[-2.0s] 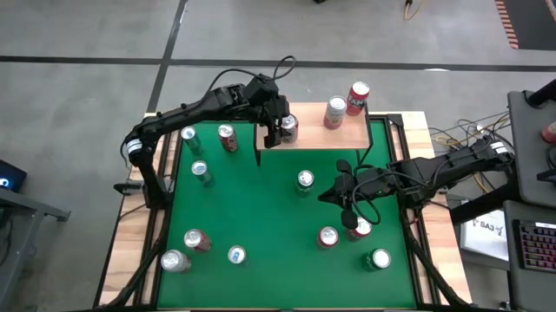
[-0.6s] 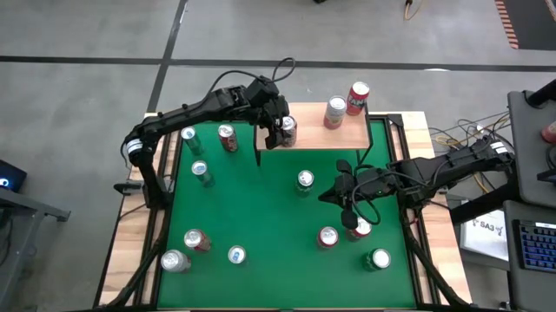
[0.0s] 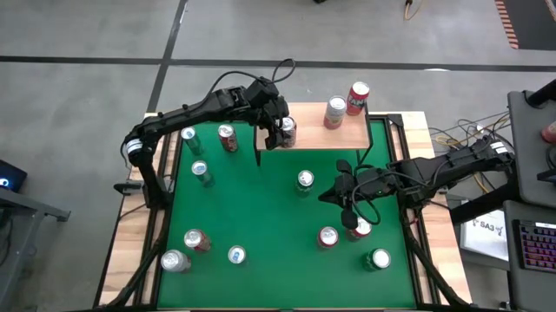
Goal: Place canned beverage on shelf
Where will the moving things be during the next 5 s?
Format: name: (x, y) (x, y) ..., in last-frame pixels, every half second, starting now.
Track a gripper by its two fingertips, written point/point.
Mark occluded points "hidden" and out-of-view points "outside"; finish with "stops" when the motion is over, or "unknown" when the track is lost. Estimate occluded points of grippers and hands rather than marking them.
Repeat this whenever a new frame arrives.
robot's left gripper: (286, 119)/(289, 135) (287, 118)/(290, 134) (286, 114)/(290, 135) (279, 116)/(281, 138) (266, 136)/(267, 152) (255, 139)/(256, 154) (245, 138)/(247, 153) stops
robot's right gripper: (318, 199)/(318, 199) (318, 199)/(318, 199) (318, 199)/(318, 199) (312, 180)/(312, 180) (304, 156)/(304, 156) (290, 147)/(290, 147) (291, 141)/(291, 141) (290, 139)/(290, 138) (290, 134)/(290, 134) (288, 132)/(289, 132) (284, 131)/(284, 131)

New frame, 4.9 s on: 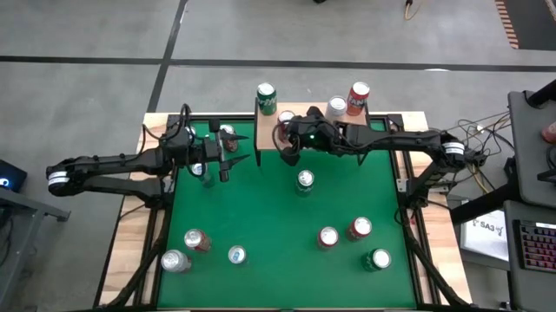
dark red soda can: (286, 126) (286, 126) (285, 125) (285, 122) (285, 119) (286, 116) (286, 114) (287, 111) (288, 108) stops
robot's right gripper: (284, 131)/(284, 131) (285, 131)/(285, 131) (290, 133)/(290, 133) (286, 128)/(286, 128) (287, 123)/(287, 123) (284, 128)/(284, 128) (284, 119)/(284, 119) (289, 122)/(289, 122) (291, 116)/(291, 116) (289, 115)/(289, 115) (285, 112)/(286, 112)

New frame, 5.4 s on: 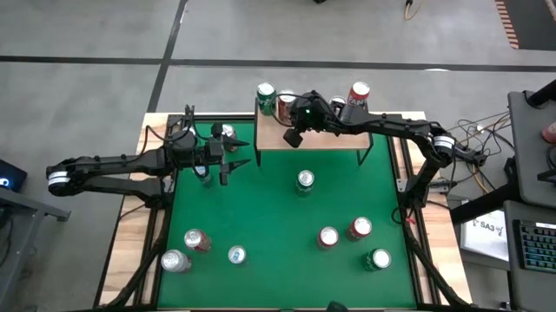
robot's left gripper: (249, 145)/(251, 159) (249, 145)/(251, 159) (249, 145)/(251, 159) (249, 145)/(251, 159) (249, 144)/(251, 158) (252, 158)/(252, 171) (254, 175)/(253, 183) (247, 180)/(250, 189) (213, 172)/(221, 181) (201, 166)/(211, 174) (195, 160)/(210, 171)
robot's right gripper: (289, 117)/(289, 117) (288, 112)/(288, 112) (291, 114)/(291, 114) (287, 109)/(287, 109) (288, 112)/(288, 112) (298, 143)/(298, 143) (311, 169)/(311, 169) (319, 173)/(319, 173) stops

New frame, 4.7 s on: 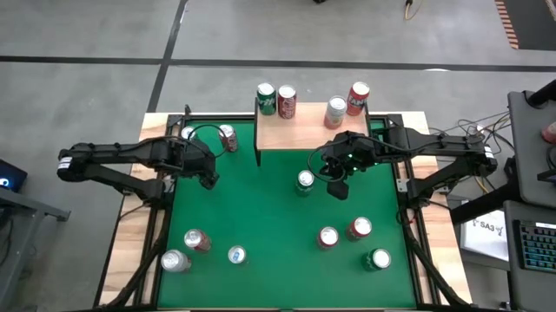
slim teal can: hidden hidden hidden hidden (215, 162) (226, 162) (238, 164) (242, 168) (247, 169) (252, 167) (270, 153)
robot's left gripper: (197, 164)/(210, 173) (193, 162)/(208, 172) (195, 164)/(209, 174) (196, 167)/(209, 176) (205, 161)/(215, 168) (218, 149)/(226, 158) (232, 159)/(240, 170) (235, 162)/(243, 173) (241, 160)/(248, 171) (241, 156)/(250, 173) (242, 146)/(246, 166)
robot's right gripper: (320, 173)/(320, 173) (320, 173)/(320, 173) (320, 173)/(320, 173) (320, 173)/(320, 173) (322, 174)/(322, 174) (305, 172)/(305, 172) (272, 175)/(272, 173) (256, 180)/(258, 164) (248, 180)/(251, 161) (251, 175)/(253, 163) (271, 157)/(275, 145)

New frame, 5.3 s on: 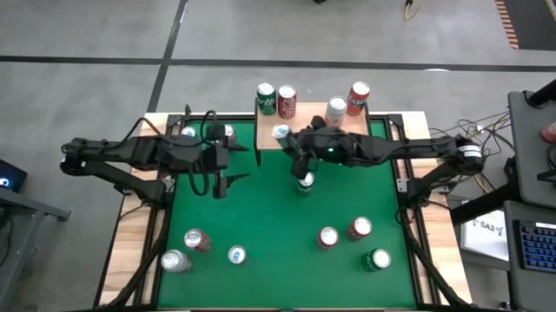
slim teal can: (286, 140) (296, 131) (297, 131) (299, 129) (301, 130) (302, 130) (303, 130) (304, 130) (305, 129) (305, 129) hidden
robot's left gripper: (250, 151)/(251, 173) (261, 152)/(263, 172) (262, 138)/(265, 158) (261, 136)/(265, 156) (261, 136)/(265, 156) (261, 137)/(265, 157) (261, 137)/(265, 157) (261, 139)/(264, 159) (260, 150)/(260, 169) (246, 143)/(248, 163) (237, 142)/(240, 162)
robot's right gripper: (283, 147)/(288, 136) (290, 136)/(297, 127) (291, 136)/(299, 128) (292, 133)/(302, 125) (292, 133)/(303, 125) (291, 130)/(302, 121) (293, 127)/(305, 117) (306, 117)/(318, 107) (305, 133)/(309, 124) (301, 137)/(301, 137) (303, 137)/(303, 137)

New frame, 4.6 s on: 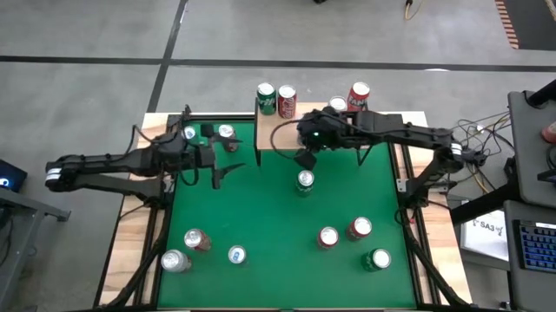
slim teal can: (305, 129) hidden (307, 127) (307, 125) (306, 124) (305, 122) (305, 119) (304, 117) (304, 114) stops
robot's right gripper: (302, 139)/(302, 139) (304, 135)/(305, 135) (311, 127)/(311, 127) (315, 132)/(315, 131) (316, 125)/(316, 125) (311, 130)/(311, 129) (310, 122)/(310, 122) (308, 121)/(308, 121) (306, 116)/(306, 116) (307, 119)/(307, 119) (306, 114)/(306, 113)

